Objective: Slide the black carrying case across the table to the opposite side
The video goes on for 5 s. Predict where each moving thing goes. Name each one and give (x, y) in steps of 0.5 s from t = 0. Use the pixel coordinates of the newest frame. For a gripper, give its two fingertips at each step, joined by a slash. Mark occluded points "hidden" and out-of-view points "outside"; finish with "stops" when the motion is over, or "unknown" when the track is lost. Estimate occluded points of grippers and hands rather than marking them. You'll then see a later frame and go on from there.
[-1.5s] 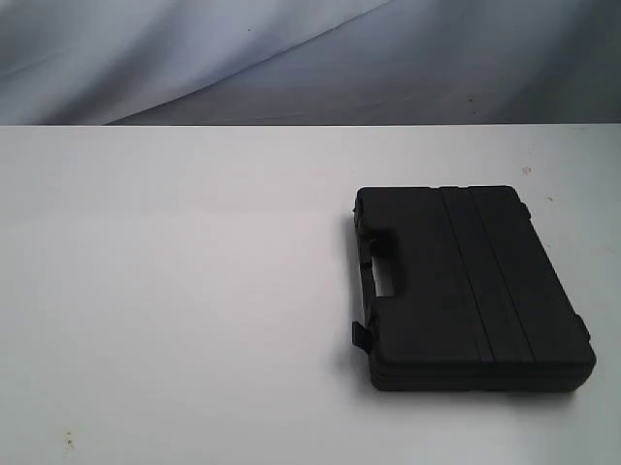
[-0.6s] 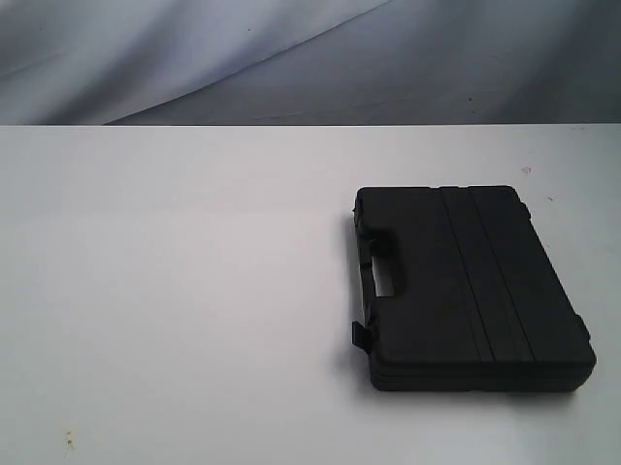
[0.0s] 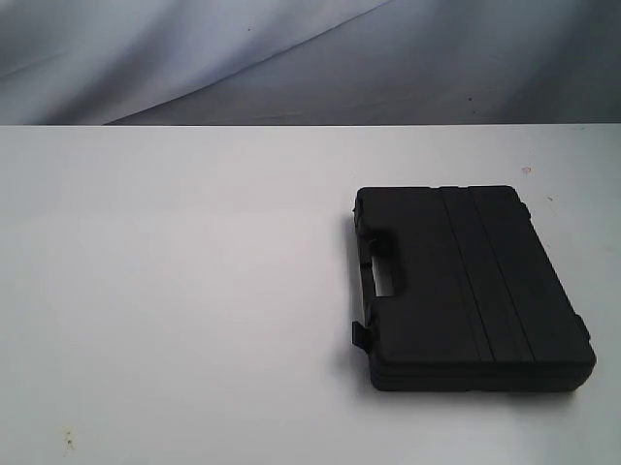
robot's right gripper: outside outside outside outside outside outside outside (489, 87)/(489, 87) (391, 247)/(391, 247) (371, 258)/(371, 258) (361, 254)/(361, 254)

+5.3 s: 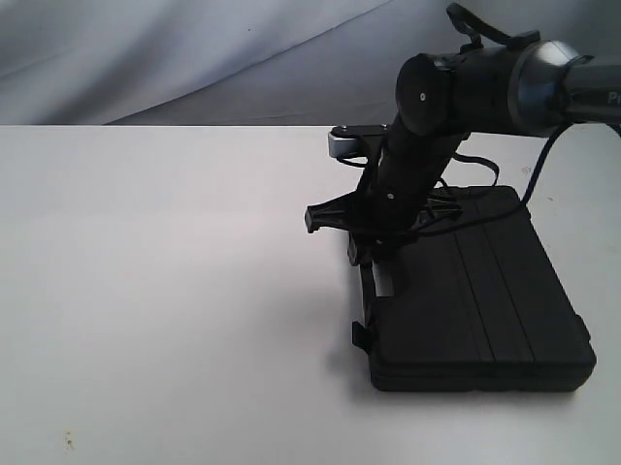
black carrying case: (470, 290) (470, 290) (470, 290) (470, 290) (468, 289) (462, 287) (410, 285) (367, 280) (349, 272) (347, 266) (349, 263)
robot's right gripper: (350, 262)/(372, 260) (348, 256)/(376, 253) (351, 258)/(379, 255) (349, 270)/(376, 267) (348, 286)/(372, 284) (347, 283)/(362, 283) (302, 282)/(315, 282) (264, 277)/(278, 278) (232, 272)/(246, 273) (254, 259)/(267, 260) (254, 253)/(268, 254)

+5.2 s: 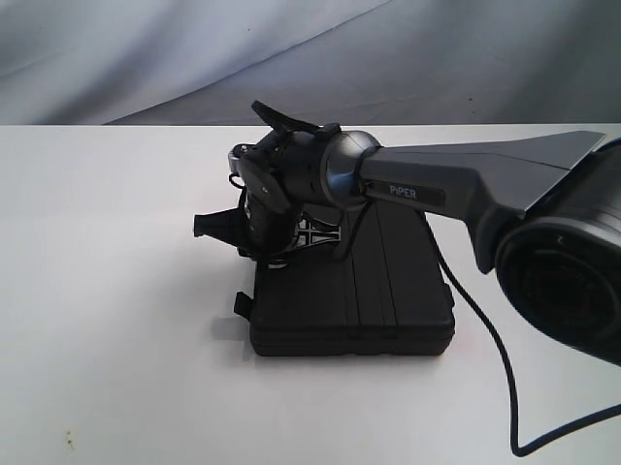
robot's right gripper: (255, 253)/(268, 254) (247, 238)/(271, 239) (266, 176)/(275, 173) (261, 130)/(261, 130) (417, 41)/(417, 41) outside outside outside stops

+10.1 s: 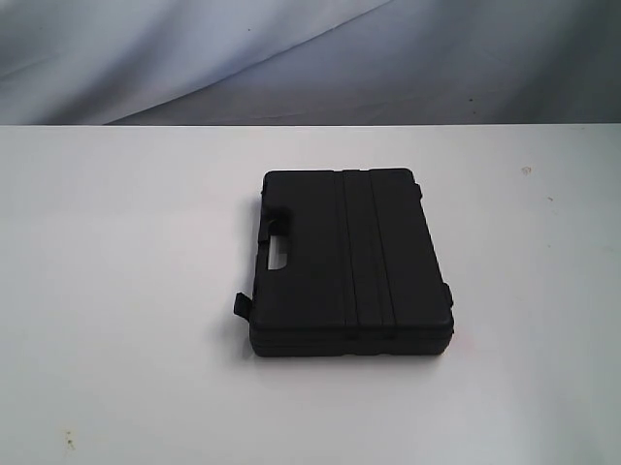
black carrying case: (348, 263) (348, 263) (348, 263) (348, 263) (348, 263) (348, 263) (338, 261) (326, 261) (308, 264) (263, 267) (135, 267)
robot's left gripper: outside (141, 135)/(141, 135) (233, 188)/(233, 188) (239, 216)/(240, 216) (239, 232)/(269, 232) (256, 244)/(284, 244) (254, 262)/(282, 261) (248, 258)/(261, 258) (231, 255)/(244, 256) (193, 255)/(206, 257) (46, 260)/(60, 261)

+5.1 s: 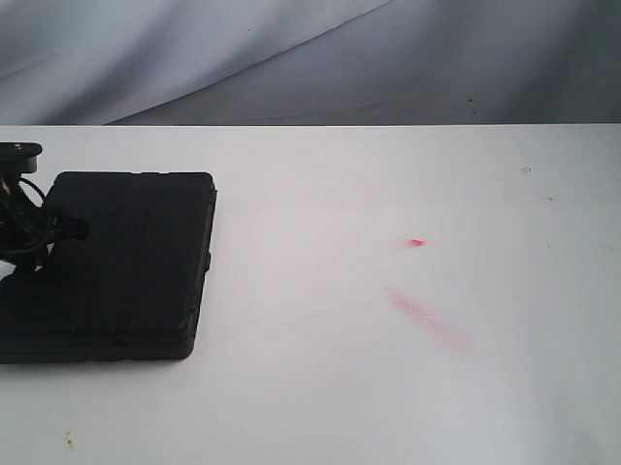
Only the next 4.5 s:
black carrying case: (110, 266) (104, 266) (112, 266) (129, 266) stops
robot's left gripper: (35, 260)/(49, 260) (19, 260)/(33, 260) (46, 260)/(59, 260) (59, 260)/(73, 259) (59, 260)/(73, 259) (59, 261)/(73, 260) (59, 261)/(73, 260) (59, 261)/(73, 260) (58, 255)/(76, 253) (43, 198)/(44, 198)

